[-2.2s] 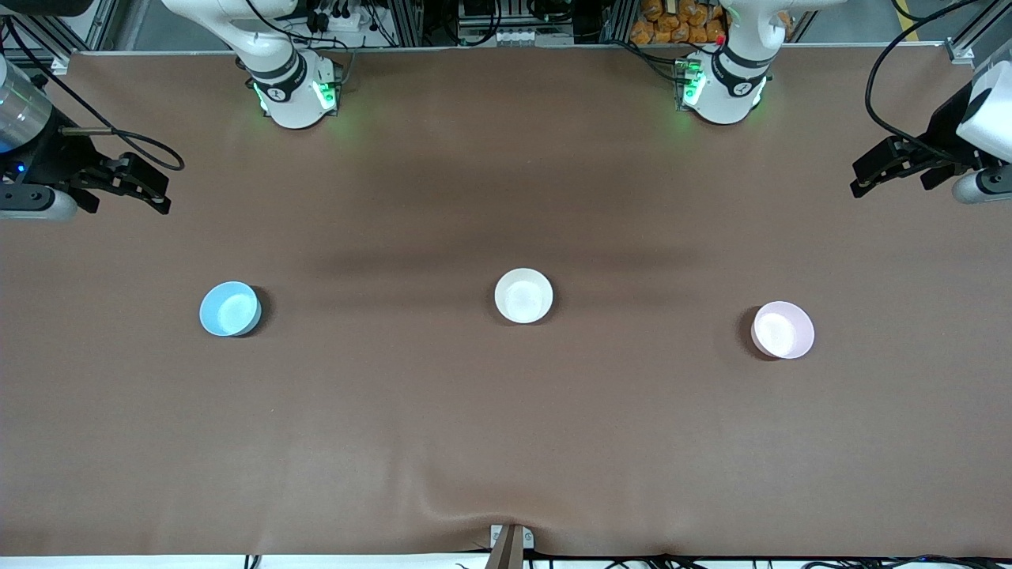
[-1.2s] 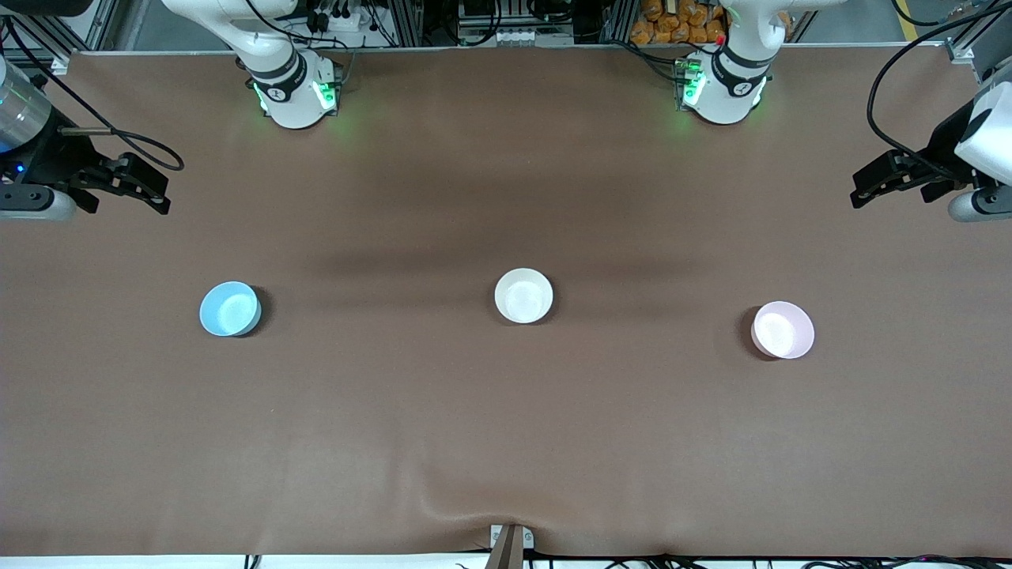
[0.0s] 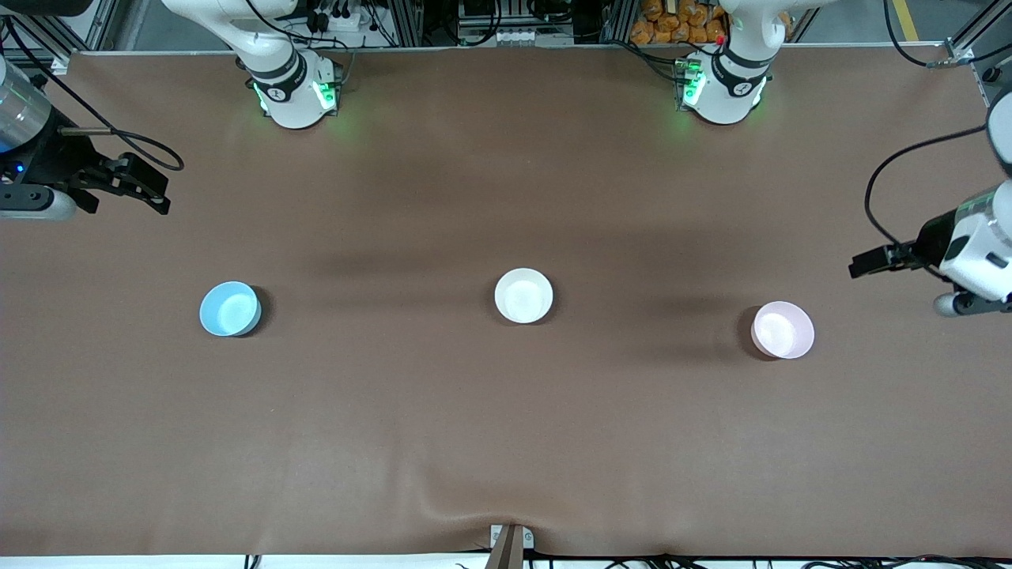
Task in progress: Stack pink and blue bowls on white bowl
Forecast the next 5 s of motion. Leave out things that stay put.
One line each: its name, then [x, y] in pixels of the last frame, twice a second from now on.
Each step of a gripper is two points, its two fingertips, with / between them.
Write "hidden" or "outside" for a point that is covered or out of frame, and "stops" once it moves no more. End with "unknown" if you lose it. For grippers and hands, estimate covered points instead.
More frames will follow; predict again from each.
pink bowl: [783, 330] [783, 330] [783, 330] [783, 330] [783, 330] [783, 330] [783, 330] [741, 334] [636, 312] [558, 285] [528, 279]
robot's left gripper: [854, 273]/[908, 264] [842, 303]/[892, 297] [846, 320]/[892, 315] [839, 329]/[884, 325] [821, 330]/[864, 326] [806, 331]/[836, 328] [800, 329]/[812, 328] [782, 341]/[783, 341] [666, 316]/[667, 316] [574, 274]/[575, 274] [548, 271]/[549, 271]

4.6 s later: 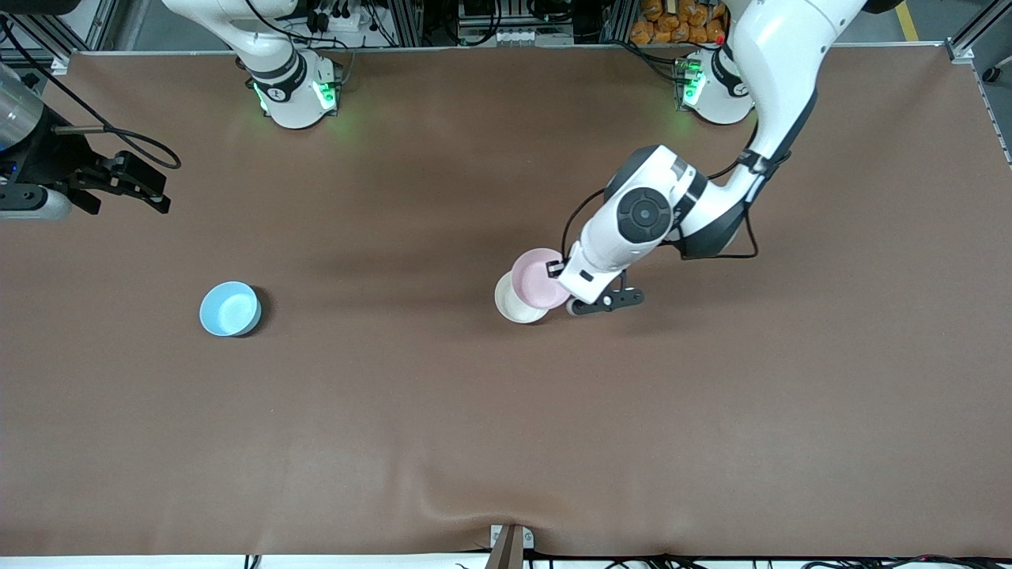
pink bowl: [541, 278] [523, 280] [523, 289] stops
blue bowl: [231, 310] [231, 310] [231, 310] [231, 310] [231, 310] [231, 310] [231, 310] [231, 310] [232, 308] [263, 311] [334, 322]
robot's left gripper: [567, 273]/[568, 273] [550, 276]/[551, 276] [547, 283]/[550, 283] [562, 305]/[594, 299] [723, 297]/[776, 280] [819, 258]/[877, 243] [858, 217]/[918, 206] [863, 196]/[925, 186] [860, 201]/[920, 190] [868, 192]/[931, 182] [869, 192]/[931, 183]
robot's right gripper: [100, 208]/[164, 207] [100, 208]/[164, 207] [101, 208]/[165, 207] [93, 213]/[157, 213] [114, 275]/[168, 280] [147, 308]/[191, 310] [162, 308]/[201, 308] [191, 308]/[211, 307] [205, 307]/[211, 307] [220, 310]/[221, 310] [304, 317]/[305, 318]

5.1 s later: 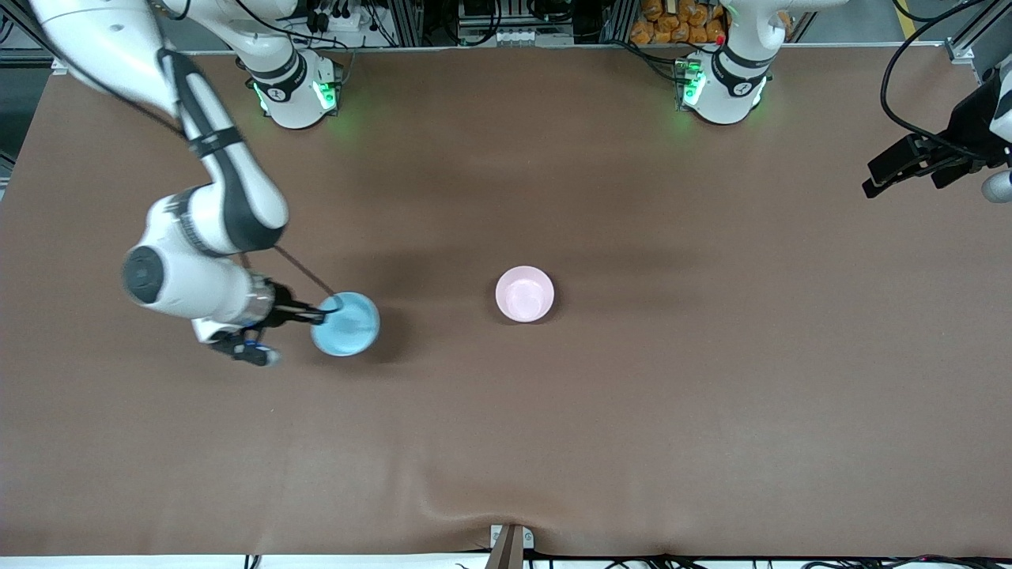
blue bowl: [345, 324] [425, 301] [506, 278] [521, 283] [523, 290] stops
robot's right gripper: [322, 316]/[323, 317] [435, 283]/[436, 284] [489, 265]/[490, 266] [502, 271]/[503, 272] [499, 280]/[500, 280] [490, 281]/[509, 292] [429, 324]/[460, 352] [311, 372]/[342, 402] [209, 352]/[254, 371] [118, 250]/[179, 260] [119, 188]/[184, 194]

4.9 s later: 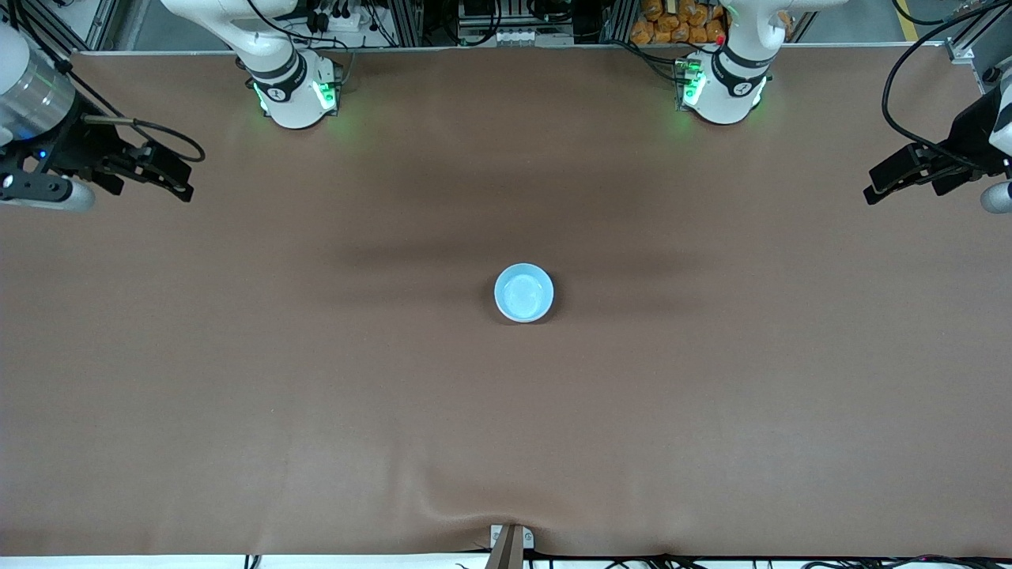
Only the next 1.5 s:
robot's right gripper: [123, 189]/[187, 196] [104, 197]/[171, 197] [93, 187]/[162, 186] [91, 186]/[161, 185]

